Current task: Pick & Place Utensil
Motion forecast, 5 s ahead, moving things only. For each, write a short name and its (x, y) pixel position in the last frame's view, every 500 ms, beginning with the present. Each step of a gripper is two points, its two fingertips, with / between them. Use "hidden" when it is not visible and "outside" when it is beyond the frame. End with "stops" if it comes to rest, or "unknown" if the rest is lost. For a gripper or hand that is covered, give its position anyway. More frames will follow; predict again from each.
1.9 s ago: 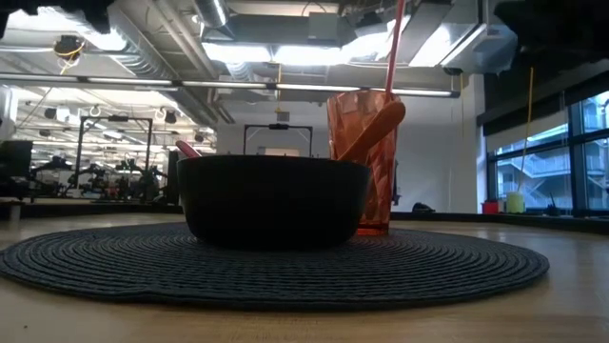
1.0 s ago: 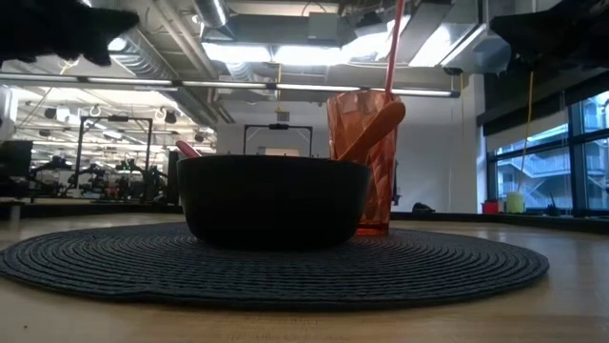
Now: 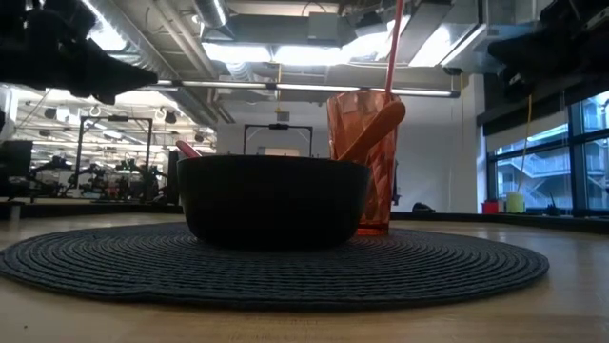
robot's left gripper: (157, 78)/(157, 78) (155, 72)/(155, 72) (151, 70)/(151, 70) (140, 66)/(140, 66) (138, 73)/(138, 73) stops
robot's right gripper: (501, 29)/(501, 29) (490, 48)/(490, 48) (494, 43)/(494, 43) (496, 46)/(496, 46) (496, 42)/(496, 43) (494, 45)/(491, 48) stops

